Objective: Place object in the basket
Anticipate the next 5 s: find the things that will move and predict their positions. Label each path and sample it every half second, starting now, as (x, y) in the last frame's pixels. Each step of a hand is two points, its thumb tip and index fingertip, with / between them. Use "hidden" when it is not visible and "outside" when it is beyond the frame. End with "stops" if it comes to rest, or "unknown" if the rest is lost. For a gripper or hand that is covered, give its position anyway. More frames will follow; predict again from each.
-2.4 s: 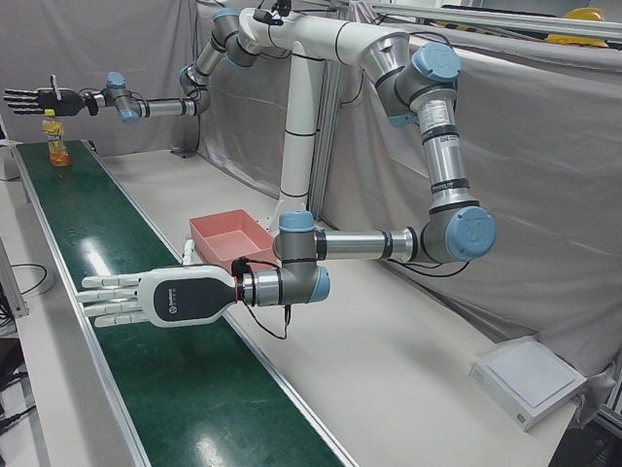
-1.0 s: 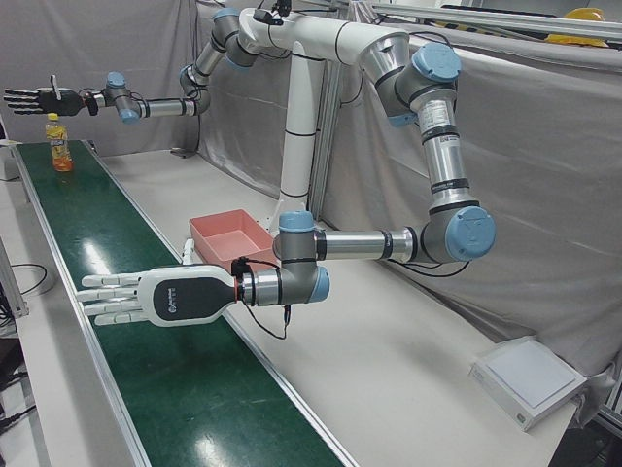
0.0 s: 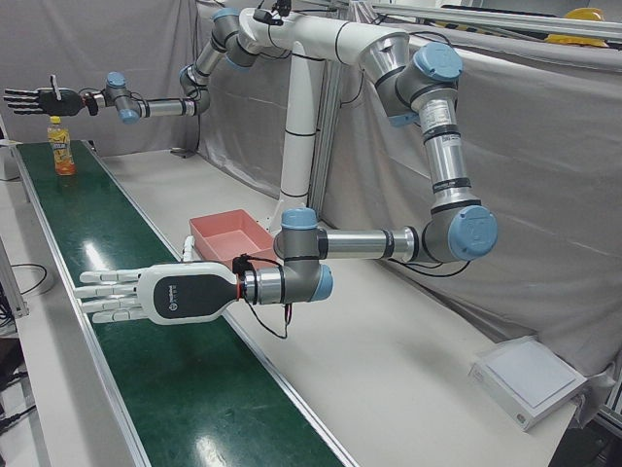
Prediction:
yellow-capped iced tea bottle: (61, 148) (62, 150) (63, 151) (64, 153) (65, 155) (66, 156) (68, 158) (69, 160) (71, 162) (72, 164) (74, 166)
right robot hand: (191, 237)/(82, 277) (191, 237)/(82, 276) (191, 237)/(82, 276) (191, 237)/(81, 275) (191, 237)/(81, 274) (191, 236)/(81, 273) (186, 238)/(81, 269) (181, 237)/(77, 266) (177, 236)/(72, 264) stops

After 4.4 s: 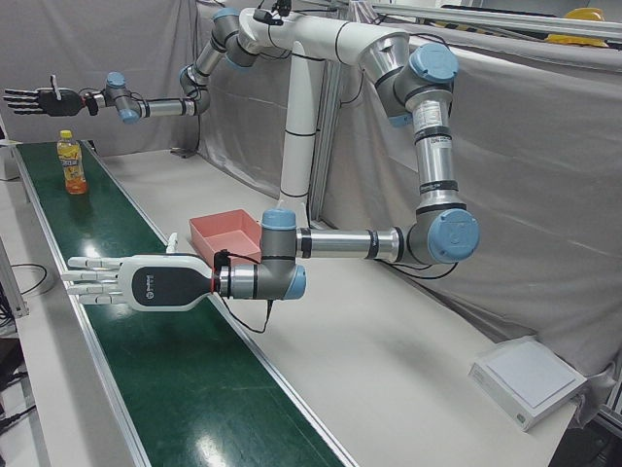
yellow-capped iced tea bottle: (72, 163) (73, 166) (75, 168) (76, 170) (77, 172) (79, 174) (80, 177) (82, 179) (83, 181) (85, 184) (87, 186)

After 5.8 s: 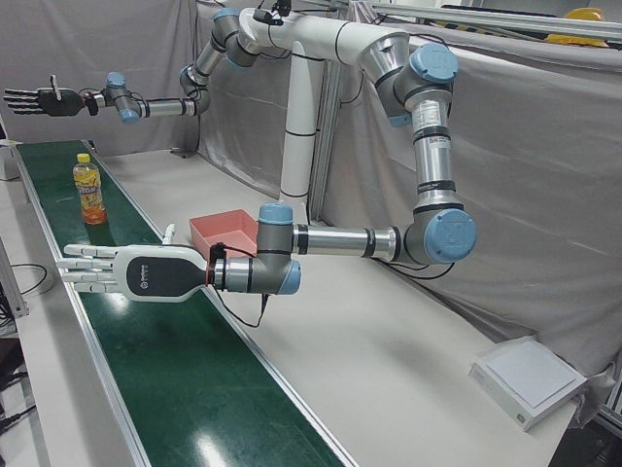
yellow-capped iced tea bottle: (89, 191) (91, 193) (92, 195) (94, 198) (96, 202) (98, 205) (100, 208) (102, 211) (104, 215) (106, 218) (107, 220)
right robot hand: (172, 226)/(65, 249) (172, 225)/(65, 248) (171, 225)/(64, 247) (174, 216)/(71, 236) (167, 205)/(66, 222) (156, 194)/(56, 208) (145, 183)/(46, 194) (139, 184)/(40, 196) (136, 193)/(38, 205) (137, 198)/(40, 211) (138, 198)/(42, 210)

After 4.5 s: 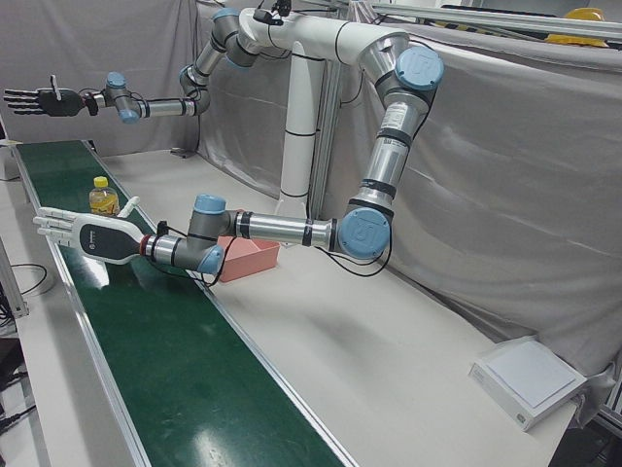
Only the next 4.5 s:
yellow-capped iced tea bottle: (106, 218) (107, 220) (112, 216) (123, 205) (133, 194) (164, 200) (196, 208) (210, 202) (216, 196) (207, 191)
right robot hand: (137, 198)/(40, 211) (138, 198)/(42, 210) (141, 194)/(55, 204) (147, 186)/(79, 191) (152, 179)/(102, 179) (179, 186)/(139, 185) (208, 194)/(174, 194) (222, 189)/(192, 188) (231, 184)/(198, 182) (229, 181)/(185, 175)

